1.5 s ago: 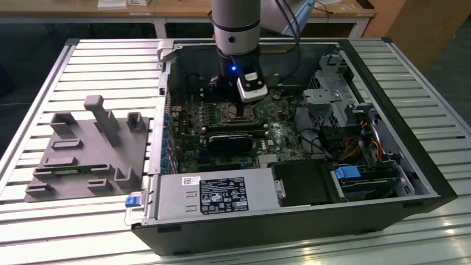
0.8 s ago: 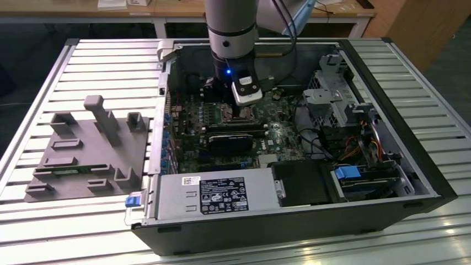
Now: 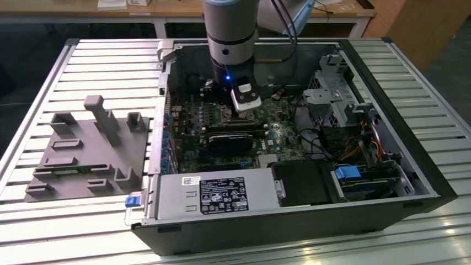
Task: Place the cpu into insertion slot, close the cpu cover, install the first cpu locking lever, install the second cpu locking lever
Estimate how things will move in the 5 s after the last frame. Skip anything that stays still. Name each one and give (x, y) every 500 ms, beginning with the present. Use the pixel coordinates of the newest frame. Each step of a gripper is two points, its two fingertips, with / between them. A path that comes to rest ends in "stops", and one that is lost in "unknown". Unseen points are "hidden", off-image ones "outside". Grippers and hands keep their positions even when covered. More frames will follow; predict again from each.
gripper: (237, 119)/(237, 119) (237, 120)/(237, 120) (237, 121)/(236, 121) (235, 121)/(235, 121) (233, 123)/(233, 123) (233, 123)/(233, 123) (231, 124)/(231, 124) (230, 124)/(230, 124) (227, 125)/(227, 125) stops

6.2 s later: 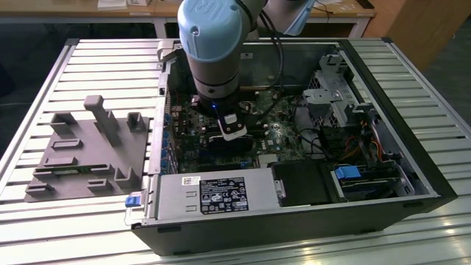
gripper: (224, 125)/(224, 125) (223, 125)/(223, 125) (223, 125)/(223, 125) (223, 125)/(223, 125) (223, 125)/(223, 125) (223, 125)/(223, 125) (223, 124)/(223, 124) (223, 123)/(223, 123) (223, 119)/(223, 119) (223, 115)/(223, 115) (223, 112)/(223, 112)

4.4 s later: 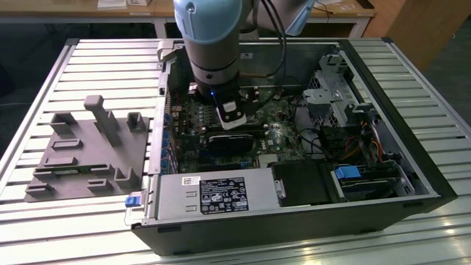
gripper: (223, 116)/(223, 116) (223, 112)/(223, 112) (224, 112)/(223, 112) (226, 113)/(225, 113) (228, 114)/(228, 114) (231, 114)/(231, 114) (232, 116)/(232, 116) (232, 118)/(232, 118) stops

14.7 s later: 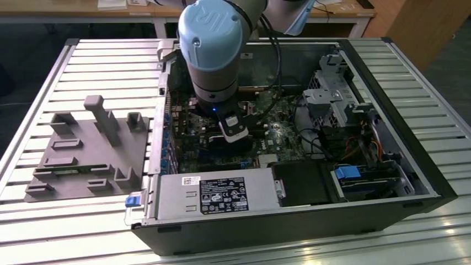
gripper: (221, 125)/(221, 125) (221, 125)/(221, 125) (221, 126)/(221, 126) (221, 126)/(221, 126) (221, 124)/(221, 124) (221, 122)/(221, 122) (223, 122)/(223, 122) (228, 121)/(228, 121) (233, 121)/(232, 121) (236, 121)/(235, 121) (236, 120)/(236, 120)

